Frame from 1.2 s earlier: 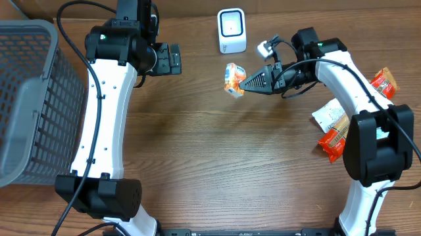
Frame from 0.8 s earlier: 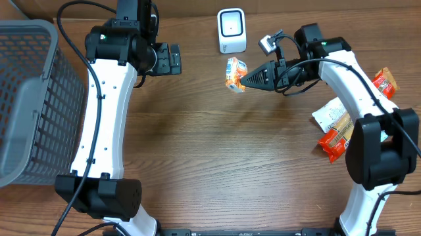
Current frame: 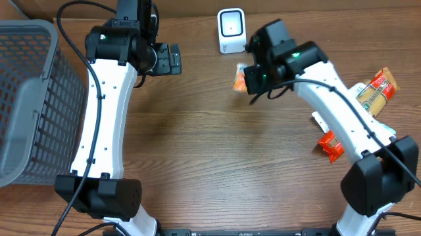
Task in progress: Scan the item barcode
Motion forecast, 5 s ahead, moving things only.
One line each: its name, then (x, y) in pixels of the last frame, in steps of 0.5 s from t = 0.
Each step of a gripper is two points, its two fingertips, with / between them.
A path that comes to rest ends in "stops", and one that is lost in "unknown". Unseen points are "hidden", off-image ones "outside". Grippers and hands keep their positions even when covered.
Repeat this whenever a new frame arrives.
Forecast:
small orange snack packet: (242, 78) hidden (229, 13) (229, 22) hidden hidden (349, 111) (353, 121) stops
right gripper: (243, 83)/(245, 75) (234, 30)/(242, 25) (224, 16)/(236, 12) (224, 24)/(236, 21) (237, 31)/(247, 27) (298, 77)/(301, 69) (353, 118)/(347, 106) (365, 130)/(342, 107) (376, 114)/(350, 87) (355, 120)/(354, 101) (335, 126)/(358, 116)

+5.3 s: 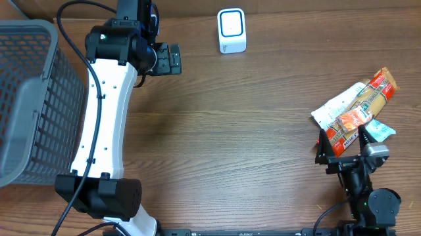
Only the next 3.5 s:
left gripper: (176, 50)/(176, 67) (176, 51)/(176, 68) (176, 52)/(176, 69) (172, 59)/(177, 75) (156, 90)/(179, 101) (139, 121)/(181, 127) (137, 131)/(179, 135) (137, 135)/(178, 139)

